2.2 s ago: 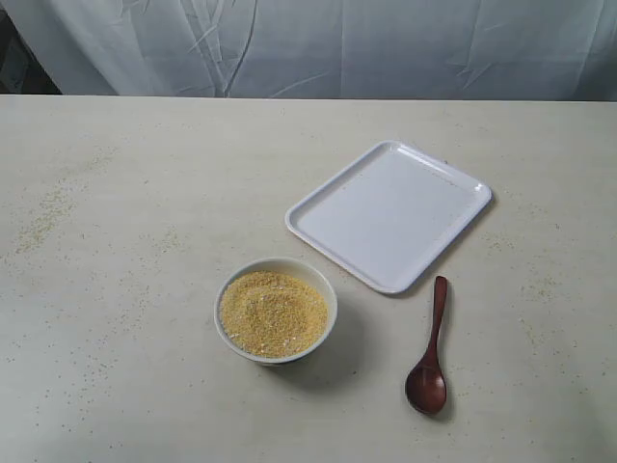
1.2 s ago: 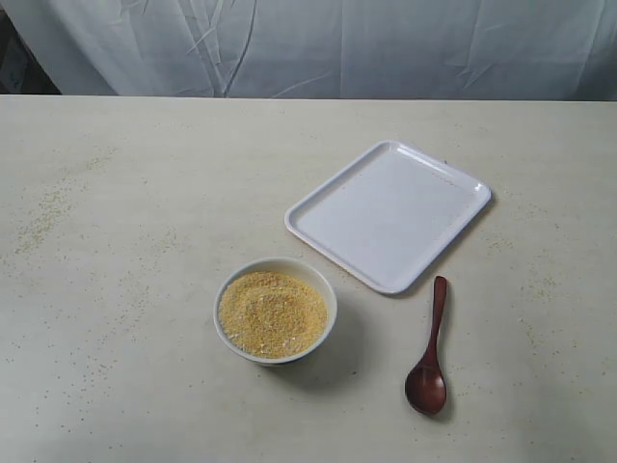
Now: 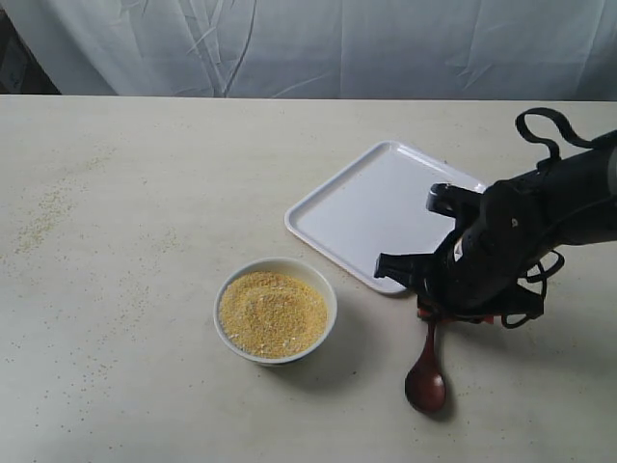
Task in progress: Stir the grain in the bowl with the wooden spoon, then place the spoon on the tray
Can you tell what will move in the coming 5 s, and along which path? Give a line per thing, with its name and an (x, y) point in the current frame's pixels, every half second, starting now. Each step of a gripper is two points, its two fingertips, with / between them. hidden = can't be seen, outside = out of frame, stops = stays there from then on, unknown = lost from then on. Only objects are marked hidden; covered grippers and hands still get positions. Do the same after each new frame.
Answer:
dark wooden spoon: (429, 354) (381, 251) (291, 270) (294, 277) (297, 283) (297, 283) (297, 283) (297, 271) (284, 242) (267, 221) (272, 219)
robot's right gripper: (416, 312)/(438, 317) (395, 205)/(406, 212) (313, 222)/(322, 230) (300, 232)/(333, 262) (398, 206)/(400, 205) (439, 160)/(440, 161) (370, 211)/(381, 230) (305, 203)/(319, 227) (307, 121)/(310, 126) (197, 188)/(203, 184) (217, 189)/(223, 186)

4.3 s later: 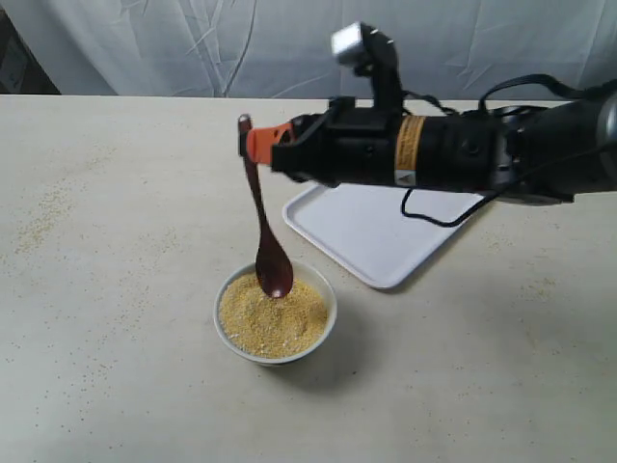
dark wooden spoon: (265, 222) (270, 220) (275, 218) (279, 232) (271, 269) (262, 241) (248, 237) (259, 225) (256, 211) (262, 223) (270, 210)
robot's right gripper: (237, 148)/(242, 147) (206, 204)/(212, 201) (230, 157)/(237, 154) (209, 184)/(216, 181) (221, 215)/(228, 212) (221, 205)/(227, 201) (186, 160)/(193, 156) (206, 199)/(212, 196) (211, 200)/(218, 197) (206, 209)/(213, 206) (215, 167)/(222, 164)

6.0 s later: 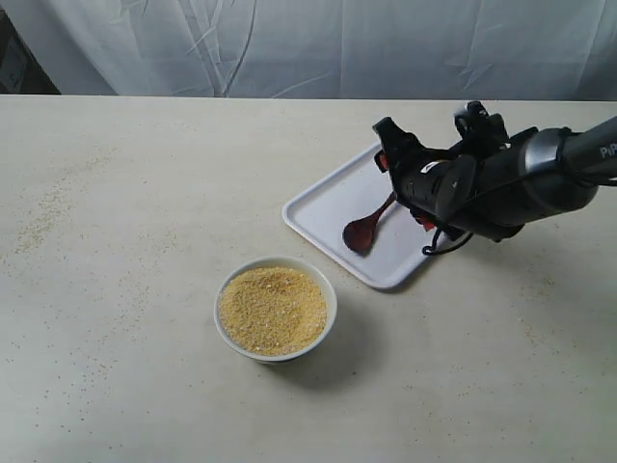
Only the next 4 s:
robot's right gripper: (385, 157)/(410, 191) (470, 203)/(472, 203) outside outside outside outside outside outside outside

